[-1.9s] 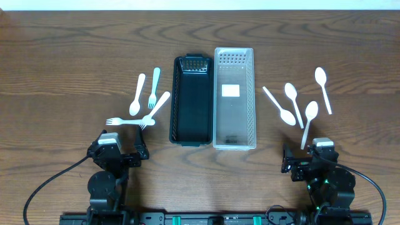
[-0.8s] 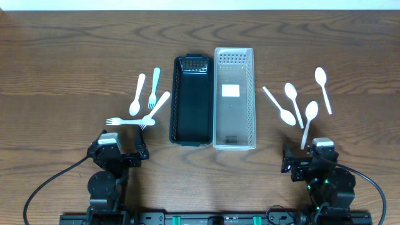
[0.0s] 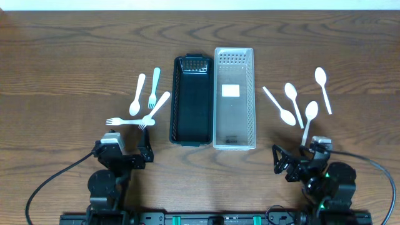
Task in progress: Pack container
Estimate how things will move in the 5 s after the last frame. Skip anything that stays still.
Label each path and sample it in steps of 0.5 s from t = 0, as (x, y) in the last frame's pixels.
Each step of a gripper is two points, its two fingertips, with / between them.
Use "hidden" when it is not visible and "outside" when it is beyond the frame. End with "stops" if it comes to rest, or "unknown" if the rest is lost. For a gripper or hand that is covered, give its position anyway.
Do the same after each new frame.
white plastic spoon: (309, 124) (309, 124) (309, 124) (309, 124) (309, 124) (309, 123) (300, 111) (258, 89) (245, 95) (232, 101) (232, 101)
robot's left gripper: (117, 133)/(147, 131) (122, 130)/(151, 125) (117, 107)/(150, 105) (116, 114)/(149, 112) (114, 119)/(147, 117) (115, 124)/(148, 121) stops
robot's right gripper: (275, 145)/(300, 147) (286, 104)/(316, 109) (292, 84)/(322, 90) (310, 107)/(331, 115) (305, 116)/(320, 124) (308, 121)/(313, 123) (311, 110)/(311, 110) (252, 86)/(252, 86) (228, 91)/(243, 92) (304, 55)/(327, 55) (315, 82)/(339, 82)

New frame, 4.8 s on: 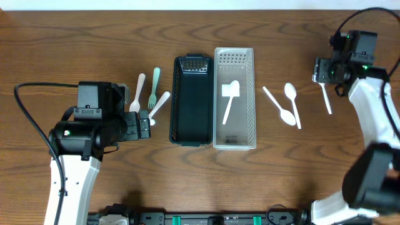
white plastic spoon: (323, 89) (323, 89) (322, 89) (319, 87) (294, 85) (237, 87) (227, 96) (221, 101) stops
white plastic spoon: (293, 104) (293, 104) (293, 104) (293, 104) (293, 104) (293, 104) (293, 104) (294, 104) (295, 105) (296, 105) (291, 93)
robot's right gripper: (316, 70)/(340, 71) (317, 89)/(333, 89) (317, 88)/(329, 88) (321, 90)/(322, 90) (302, 66)/(302, 66) (229, 87)/(236, 88) (262, 73)/(281, 71) (302, 89)/(316, 90) (292, 102)/(303, 102) (294, 104)/(296, 103) (293, 97)/(293, 97)

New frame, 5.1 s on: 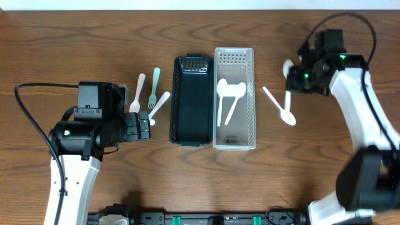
white plastic spoon: (288, 85) (244, 95) (241, 100) (238, 105) stops
white plastic spoon: (280, 108) (280, 108) (280, 108) (280, 108) (280, 108) (282, 110) (271, 91) (242, 95) (227, 109) stops
robot's right gripper: (286, 83)/(286, 83) (245, 93)/(245, 93) (236, 94)/(253, 94) (280, 79)/(300, 78) (271, 105)/(284, 101) (279, 111)/(280, 111) (276, 84)/(277, 84) (236, 94)/(240, 94) (235, 86)/(256, 85) (290, 71)/(320, 80) (296, 71)/(326, 81)

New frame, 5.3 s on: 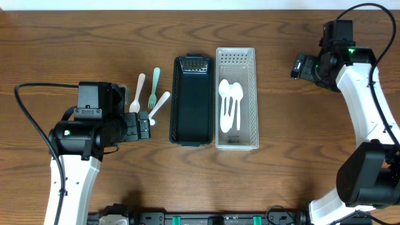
white spoon with wide handle: (137, 95) (137, 95) (137, 95) (137, 95) (137, 95) (137, 95) (137, 95) (136, 95) (134, 95) (136, 94) (147, 77)
robot's left gripper: (115, 126)/(148, 123) (115, 126)/(148, 123) (112, 98)/(145, 97) (113, 98)/(142, 94) (106, 87)/(137, 85) (107, 85)/(137, 87) (117, 96)/(144, 99) (119, 94)/(145, 96) (128, 97)/(136, 98) (133, 97)/(135, 97) (147, 83)/(148, 83)

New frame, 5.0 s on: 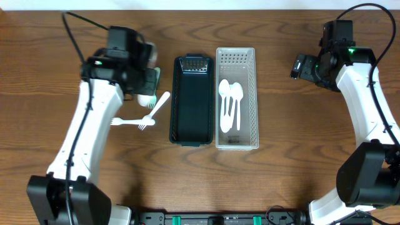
white spoon with wide handle: (148, 76) (188, 93) (202, 113) stops
mint green plastic fork: (154, 88) hidden (154, 88) (154, 88) (154, 88) (154, 88) (154, 88) (153, 91) (155, 88) (167, 83) (177, 96)
robot's left gripper: (151, 83)/(152, 84) (180, 98)/(193, 100) (144, 79)/(169, 82) (134, 86)/(154, 89) (138, 89)/(157, 92) (144, 89)/(158, 92) (148, 91)/(158, 93) (152, 93)/(153, 94) (147, 85)/(148, 85) (178, 101)/(179, 101) (159, 100)/(178, 103)

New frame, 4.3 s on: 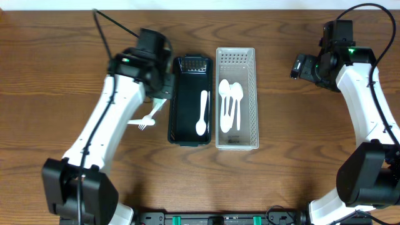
mint green plastic fork: (162, 77) (173, 91) (183, 104) (189, 112) stops
white plastic fork: (154, 111) (154, 111) (154, 111) (154, 111) (154, 111) (154, 111) (148, 99) (177, 103) (198, 116) (196, 121) (196, 121)
robot's left gripper: (163, 89)/(165, 90) (172, 102)/(186, 105) (136, 97)/(155, 100) (143, 104)/(157, 110) (150, 108)/(154, 110) (154, 109)/(155, 110) (147, 98)/(148, 98) (178, 105)/(179, 106) (184, 109)/(193, 110) (132, 109)/(153, 110) (119, 127)/(128, 114)

